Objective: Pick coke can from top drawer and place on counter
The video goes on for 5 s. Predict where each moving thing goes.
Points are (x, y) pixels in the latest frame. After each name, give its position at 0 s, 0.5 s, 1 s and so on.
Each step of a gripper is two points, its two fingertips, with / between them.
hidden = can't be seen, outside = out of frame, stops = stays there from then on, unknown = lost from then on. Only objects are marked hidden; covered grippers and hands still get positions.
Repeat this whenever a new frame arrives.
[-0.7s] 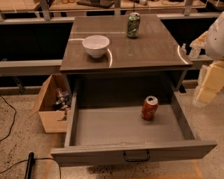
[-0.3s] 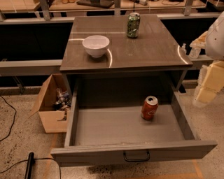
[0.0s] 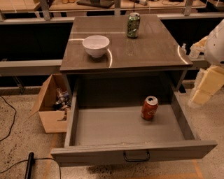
white robot gripper with yellow fingers: (191, 105)/(191, 48) (179, 114)/(185, 66) (170, 117)/(178, 75) (167, 119)/(176, 79) (166, 120)/(173, 82) (164, 122)/(170, 84) (161, 122)/(167, 86) (156, 120)/(161, 88) (151, 118)/(155, 90) (148, 112)/(151, 95) (149, 108)/(153, 93)

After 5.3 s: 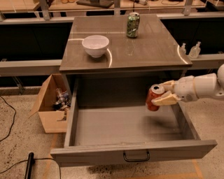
red coke can: (155, 98) (161, 82) (166, 65) (165, 48) (161, 39) (157, 35) (155, 36) (153, 36) stops
white robot gripper with yellow fingers: (153, 102)/(156, 86) (159, 86)/(164, 69) (163, 69)/(169, 50) (161, 52)/(167, 33) (157, 42)/(163, 25) (153, 38)/(159, 22) (151, 38)/(157, 24) (148, 38)/(155, 25) (147, 40)/(154, 27) (149, 45)/(163, 23) (160, 47)/(183, 17)

